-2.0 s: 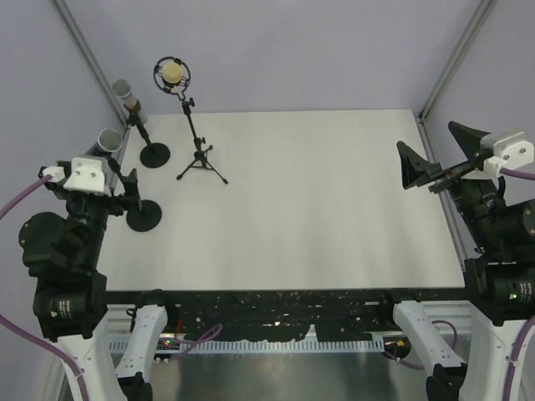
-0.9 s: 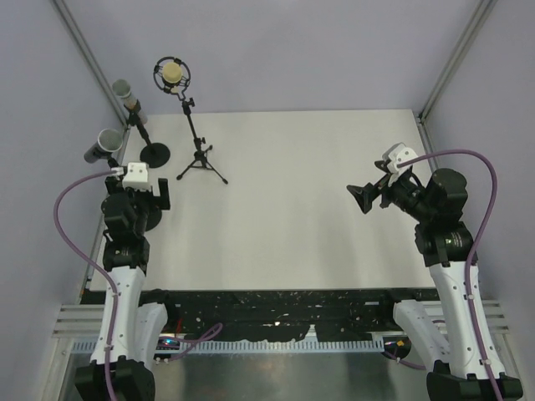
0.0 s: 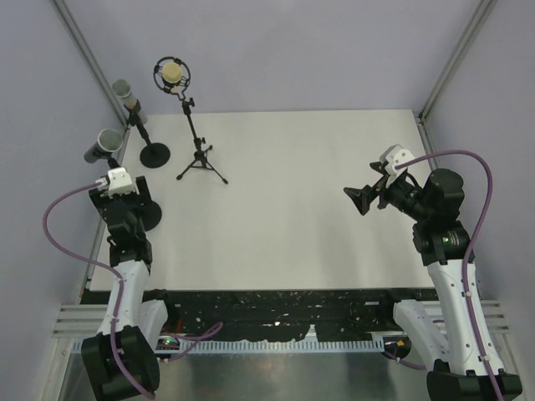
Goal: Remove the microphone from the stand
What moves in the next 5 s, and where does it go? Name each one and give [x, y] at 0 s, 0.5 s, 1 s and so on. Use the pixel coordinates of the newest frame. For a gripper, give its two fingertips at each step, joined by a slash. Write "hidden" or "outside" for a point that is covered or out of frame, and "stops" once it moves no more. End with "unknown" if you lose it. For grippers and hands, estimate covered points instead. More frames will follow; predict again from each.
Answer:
black microphone with silver mesh head: [104, 145] [104, 145] [104, 144] [109, 146] [129, 154] [146, 157] [169, 156] [203, 153] [250, 146] [283, 145] [283, 149]
black round-base microphone stand: [132, 194] [132, 194] [131, 194] [132, 193] [141, 194] [161, 199] [188, 203] [217, 204] [250, 202] [276, 203] [278, 200]
robot's left gripper: [104, 189]/[134, 181] [108, 185]/[129, 179] [114, 180]/[124, 177] [119, 177]/[123, 176] [137, 179]/[140, 179] [155, 184]/[159, 184] [179, 185]/[182, 186] [213, 184]/[215, 186] [251, 182]/[253, 185] [282, 184]/[284, 187] [285, 175]/[287, 178]
robot's right gripper: [346, 187]/[370, 164] [346, 188]/[370, 164] [346, 188]/[370, 164] [346, 188]/[370, 164] [346, 188]/[370, 165] [346, 188]/[370, 165] [345, 188]/[368, 166] [343, 189]/[365, 165] [342, 191]/[363, 166] [341, 193]/[361, 169] [342, 197]/[362, 172]

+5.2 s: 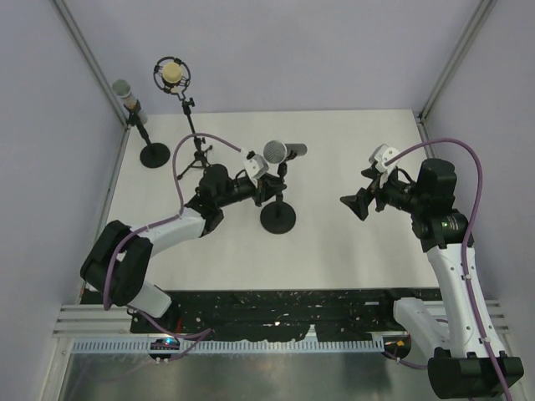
black microphone with silver mesh head: [283, 151] [286, 155] [286, 155] [286, 155] [286, 155] [286, 155] [286, 155] [286, 155] [285, 156] [285, 157] [293, 156]
robot's left gripper: [285, 181]/[287, 184] [274, 171]/[288, 199] [236, 185]/[250, 213] [215, 198]/[230, 224] [222, 187]/[234, 216] [252, 184]/[259, 209] [265, 183]/[272, 205] [273, 174]/[283, 195] [276, 178]/[287, 200] [273, 178]/[284, 201] [270, 176]/[282, 198]
robot's right gripper: [342, 197]/[361, 173] [342, 198]/[361, 173] [347, 201]/[367, 173] [342, 203]/[362, 176] [346, 200]/[366, 169] [342, 181]/[363, 148] [305, 178]/[315, 142] [289, 172]/[292, 135] [281, 175]/[279, 148] [278, 167]/[277, 149] [285, 161]/[292, 145]

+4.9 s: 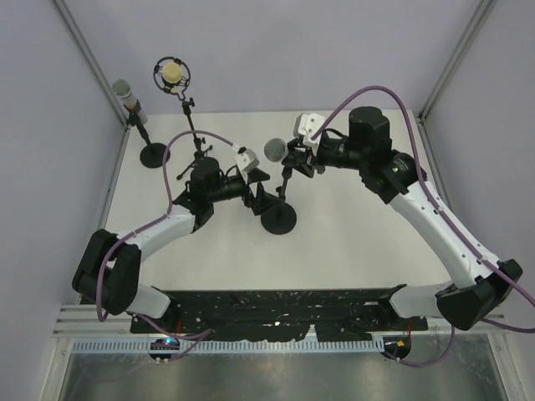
black microphone with silver mesh head: [289, 155] [297, 156] [294, 161] [292, 166] [291, 171] [289, 176] [288, 182] [288, 183] [288, 184] [289, 187] [290, 189]
black round-base microphone stand: [283, 200] [283, 201] [280, 206] [278, 213] [278, 217] [277, 220] [277, 223] [279, 225] [281, 227] [284, 228] [285, 229]
robot's left gripper: [270, 177]/[282, 199] [272, 178]/[283, 201] [280, 185]/[287, 209] [285, 193]/[288, 205] [288, 203]/[289, 205] [287, 209]/[287, 211] [287, 213]/[287, 215] [288, 215]/[288, 217] [290, 217]/[289, 219] [292, 219]/[291, 221] [293, 221]/[293, 223]
robot's right gripper: [282, 162]/[286, 146] [288, 158]/[298, 144] [282, 165]/[290, 150] [278, 173]/[285, 158] [277, 186]/[286, 158] [278, 192]/[284, 162] [274, 190]/[276, 170] [274, 188]/[275, 172] [274, 189]/[274, 174] [274, 192]/[274, 177] [274, 193]/[275, 179]

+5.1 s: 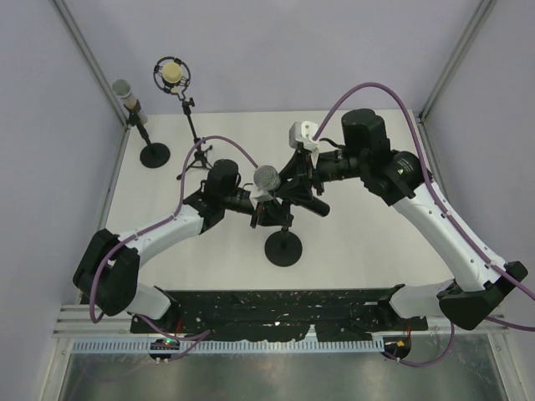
black microphone with silver mesh head: [290, 190] [291, 192] [291, 193] [293, 191] [296, 189] [297, 188] [299, 186] [302, 184] [303, 184] [305, 183] [306, 180]
black round-base microphone stand: [285, 229] [287, 231] [288, 231] [287, 231] [285, 231] [284, 232] [288, 231] [292, 229] [295, 226] [298, 226] [301, 228]
robot's left gripper: [293, 222]/[293, 224] [295, 223]/[295, 225] [296, 224]/[295, 227] [291, 210]/[289, 233] [286, 191]/[284, 218] [294, 193]/[292, 211] [298, 204]/[298, 206] [301, 203]/[301, 207] [303, 204]/[303, 208] stops
robot's right gripper: [275, 193]/[275, 179] [276, 195]/[276, 181] [276, 195]/[276, 180] [285, 191]/[285, 175] [285, 187]/[286, 173] [284, 187]/[285, 173] [285, 183]/[286, 170] [288, 183]/[289, 170] [290, 182]/[291, 169] [292, 179]/[294, 167] [294, 176]/[295, 164]

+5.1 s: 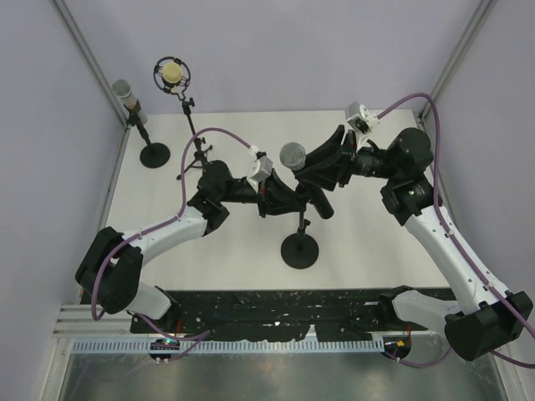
black microphone with silver mesh head: [306, 179] [307, 171] [309, 166] [312, 155] [329, 127] [354, 140] [363, 160] [360, 173] [359, 178] [358, 182] [358, 185]
black round-base microphone stand: [302, 229] [303, 229] [304, 230] [305, 230] [305, 230] [302, 226] [295, 216] [291, 211] stops
robot's left gripper: [306, 204]/[305, 208] [309, 205]/[309, 209] [311, 205]/[311, 210] [313, 206]/[312, 210] [313, 205]/[313, 209] [305, 200]/[305, 204] [295, 187]/[296, 190] [291, 182]/[293, 185] stops
robot's right gripper: [295, 174]/[296, 162] [299, 167]/[299, 153] [300, 162]/[299, 149] [305, 152]/[304, 137] [318, 123]/[322, 106] [340, 116]/[352, 107] [349, 148]/[359, 143] [347, 163]/[358, 159] [345, 173]/[355, 169] [344, 172]/[354, 168] [340, 177]/[358, 169]

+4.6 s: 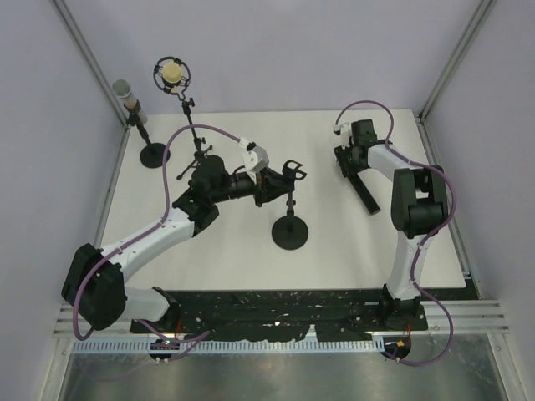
robot's left gripper: [291, 182]/[293, 185] [291, 182]/[293, 185] [288, 178]/[295, 194] [274, 179]/[283, 205] [263, 171]/[274, 196] [257, 168]/[272, 189] [260, 172]/[274, 190] [273, 182]/[283, 197] [286, 183]/[292, 186] [294, 195]/[299, 196] [298, 193]/[298, 193]
robot's right gripper: [343, 174]/[354, 170] [338, 178]/[359, 169] [335, 168]/[358, 158] [324, 167]/[344, 146] [292, 194]/[307, 170] [284, 193]/[296, 173] [283, 185]/[287, 177] [284, 192]/[286, 183] [287, 194]/[289, 184] stops

